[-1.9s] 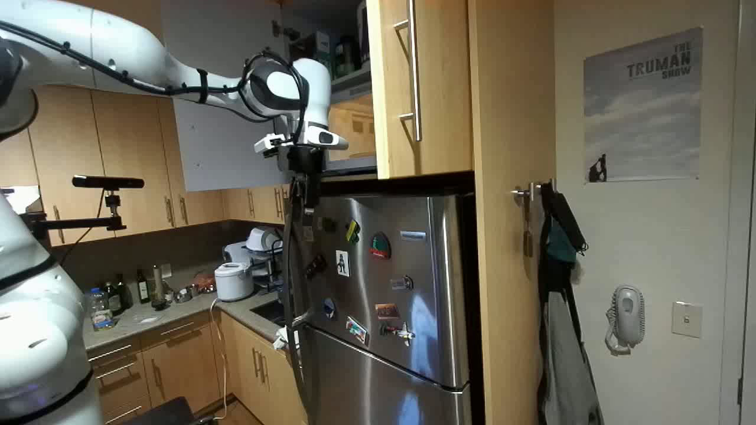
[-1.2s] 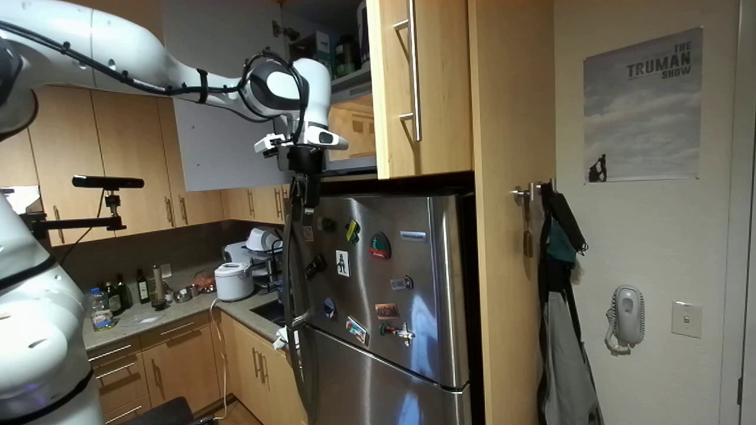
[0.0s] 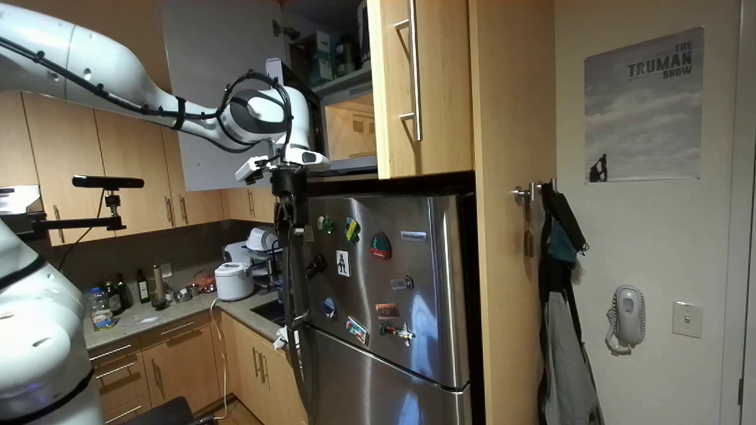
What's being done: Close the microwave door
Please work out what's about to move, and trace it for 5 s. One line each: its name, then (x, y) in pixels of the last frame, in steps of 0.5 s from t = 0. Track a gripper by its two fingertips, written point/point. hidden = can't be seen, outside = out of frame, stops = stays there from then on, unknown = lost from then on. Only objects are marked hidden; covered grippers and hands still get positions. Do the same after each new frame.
gripper: (298, 247)/(285, 248) (285, 251)/(272, 252) (282, 247)/(265, 254) (277, 239)/(258, 251) (287, 226)/(266, 246) (288, 220)/(268, 243) (292, 240)/(270, 258) (294, 253)/(270, 270) (286, 250)/(263, 269) (277, 234)/(255, 256) (270, 208)/(252, 232)

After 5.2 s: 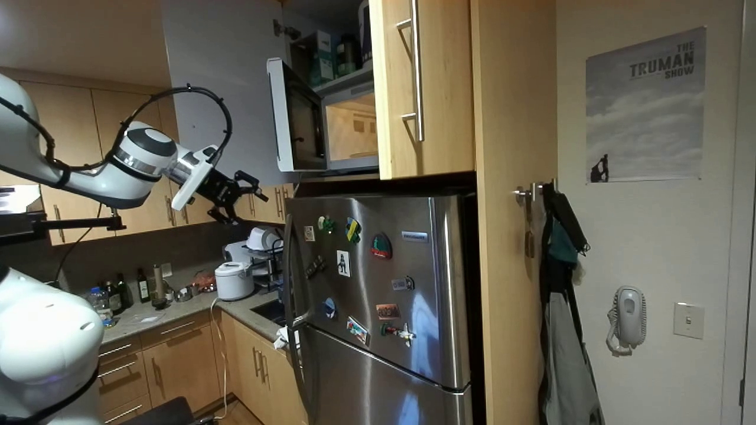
gripper: (267, 201)/(250, 225) (260, 193)/(251, 206) (254, 182)/(254, 183) (261, 172)/(260, 172) (269, 163)/(269, 163) (280, 162)/(279, 162) (288, 162)/(288, 162) (292, 166)/(292, 166) (294, 165)/(294, 166) stops

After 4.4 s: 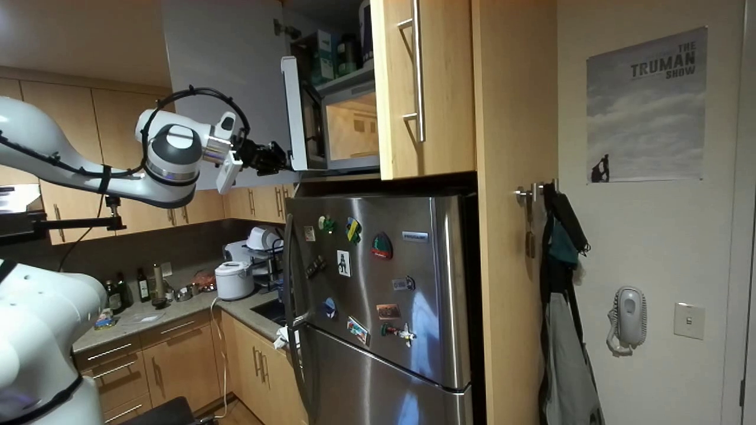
microwave door with dark window: (306, 120) (309, 120) (312, 120) (316, 119) (326, 118) (333, 118) (339, 118) (343, 119) (344, 119) stops
gripper: (297, 168)/(297, 168) (298, 170)/(297, 170) (296, 154)/(296, 155) (312, 143)/(312, 144) (325, 140)/(325, 140) (337, 136)/(336, 136) (346, 135)/(346, 135) (353, 136)/(352, 136) (353, 141)/(353, 141) (355, 145)/(354, 145) (362, 141)/(362, 141)

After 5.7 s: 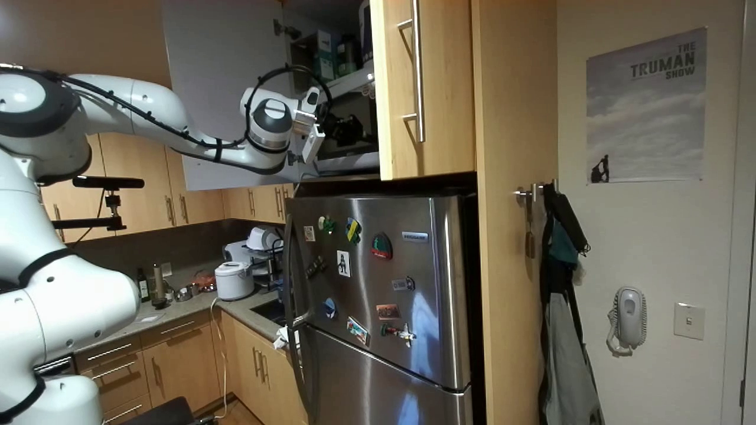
gripper: (373, 139)/(372, 139) (379, 146)/(379, 146) (388, 139)/(388, 140) (392, 141)/(392, 141) (393, 141)/(393, 141) (396, 140)/(395, 141) (396, 139)/(396, 139) (393, 121)/(384, 132) (377, 118)/(361, 138) (350, 139)/(332, 159) (331, 166)/(311, 187)

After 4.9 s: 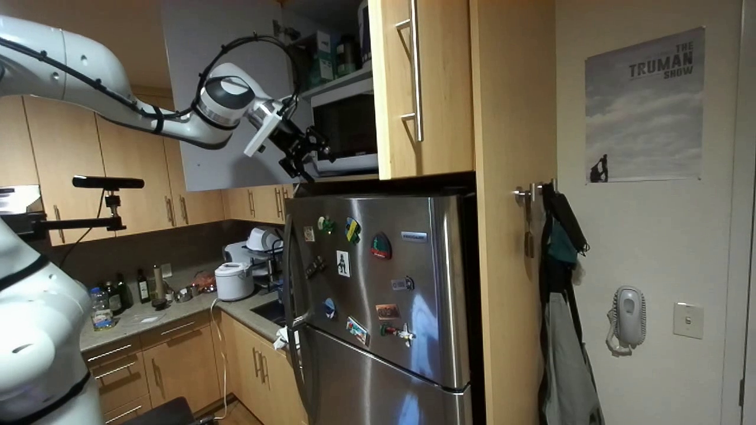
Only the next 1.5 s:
gripper: (334, 161)/(315, 181) (325, 177)/(305, 197) (332, 174)/(312, 194) (315, 197)/(294, 209)

